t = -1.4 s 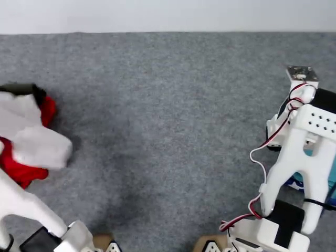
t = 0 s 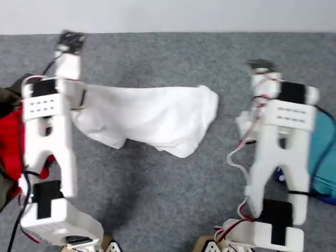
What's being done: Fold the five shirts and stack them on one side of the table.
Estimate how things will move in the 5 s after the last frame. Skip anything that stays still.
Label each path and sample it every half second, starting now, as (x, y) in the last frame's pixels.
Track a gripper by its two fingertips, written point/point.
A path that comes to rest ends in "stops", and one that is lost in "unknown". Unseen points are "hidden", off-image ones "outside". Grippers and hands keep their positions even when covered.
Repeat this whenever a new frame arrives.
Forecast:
white printed T-shirt: (144, 117) (138, 118) (131, 119) (132, 118) (137, 116) (142, 113) (145, 117) (147, 120) (147, 120) (147, 120) (150, 97)
left gripper: (79, 114)/(72, 113) (57, 122)/(49, 121) (36, 129)/(25, 128) (46, 138)/(34, 137) (76, 149)/(64, 146) (107, 159)/(93, 155) (108, 161)/(95, 156) (116, 166)/(102, 159) (126, 172)/(112, 163) (117, 162)/(112, 159) (100, 109)/(96, 106)
right gripper: (248, 141)/(257, 142) (213, 142)/(223, 140) (178, 143)/(189, 137) (170, 131)/(179, 125) (179, 110)/(186, 106) (189, 89)/(193, 87) (200, 87)/(205, 85) (205, 86)/(209, 84) (202, 87)/(206, 85) (202, 87)/(206, 85) (216, 77)/(220, 74)

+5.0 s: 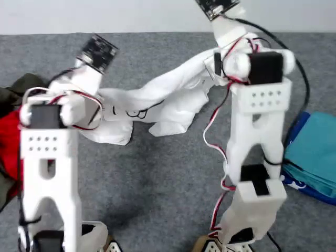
white printed T-shirt: (150, 97) (147, 86) (145, 75) (153, 104) (160, 140) (164, 138) (160, 123) (162, 135) (163, 145) (163, 150) (162, 150)
left gripper: (100, 109)/(96, 106) (70, 78)/(66, 75) (41, 47)/(36, 44) (16, 62)/(11, 62) (51, 85)/(46, 83) (84, 84)/(80, 81) (85, 66)/(80, 64) (87, 94)/(83, 92) (85, 118)/(81, 116) (79, 132)/(75, 130) (80, 138)/(75, 135)
right gripper: (216, 77)/(220, 74) (236, 60)/(241, 57) (255, 43)/(261, 41) (289, 63)/(296, 62) (267, 89)/(272, 88) (228, 83)/(232, 80) (221, 69)/(225, 67) (225, 90)/(230, 87) (229, 111)/(233, 109) (228, 131)/(233, 129) (224, 148)/(229, 146)

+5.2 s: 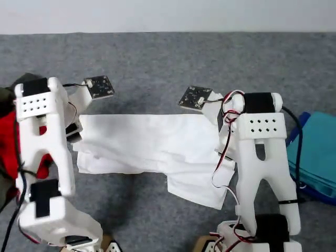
left gripper: (80, 141)/(75, 138) (85, 132)/(80, 128) (90, 123)/(84, 118) (100, 116)/(93, 110) (131, 126)/(125, 119) (180, 175)/(178, 165) (196, 194)/(194, 182) (198, 190)/(196, 182) (198, 181)/(197, 176) (194, 158)/(192, 152) (201, 181)/(198, 169)
right gripper: (222, 155)/(227, 153) (220, 139)/(226, 136) (217, 123)/(225, 120) (220, 106)/(229, 103) (253, 94)/(261, 92) (305, 124)/(313, 127) (315, 146)/(322, 150) (315, 151)/(322, 154) (315, 152)/(322, 156) (311, 155)/(319, 159) (311, 155)/(318, 159)

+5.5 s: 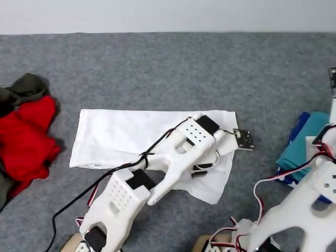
left gripper: (196, 176)/(194, 171) (197, 182)/(196, 175) (198, 188)/(198, 179) (194, 191)/(194, 184) (191, 177)/(190, 172) (184, 156)/(182, 151) (181, 146)/(178, 139) (185, 150)/(182, 141) (195, 171)/(193, 161) (198, 178)/(196, 170) (200, 184)/(198, 180)

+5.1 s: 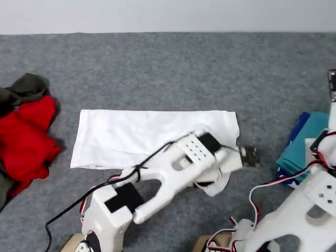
white printed T-shirt: (159, 145) (156, 139) (155, 138) (155, 138) (155, 139) (155, 140) (155, 140) (155, 140) (155, 140) (154, 140) (151, 139)
left gripper: (201, 186)/(199, 182) (195, 155)/(193, 151) (193, 140)/(189, 134) (193, 140)/(189, 133) (193, 145)/(190, 137) (194, 150)/(191, 142) (180, 136)/(174, 129) (116, 129)/(104, 124) (98, 137)/(82, 133) (93, 146)/(77, 142) (86, 141)/(81, 139)

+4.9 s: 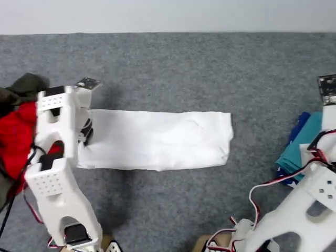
white printed T-shirt: (152, 140) (147, 138) (162, 138) (178, 138) (185, 138) (186, 139) (185, 140) (183, 141) stops
left gripper: (86, 144)/(81, 142) (88, 131)/(83, 129) (136, 133)/(132, 130) (185, 136)/(182, 132) (210, 138)/(206, 134) (194, 132)/(188, 126) (158, 136)/(151, 129) (145, 166)/(139, 159) (147, 158)/(139, 151) (137, 150)/(129, 143) (128, 141)/(119, 135)
right gripper: (305, 163)/(312, 166) (305, 163)/(312, 166) (305, 163)/(312, 166) (305, 163)/(312, 166) (305, 163)/(312, 166) (297, 161)/(304, 165) (277, 157)/(285, 160) (258, 153)/(266, 154) (258, 153)/(266, 154) (256, 149)/(264, 150) (254, 145)/(262, 146)

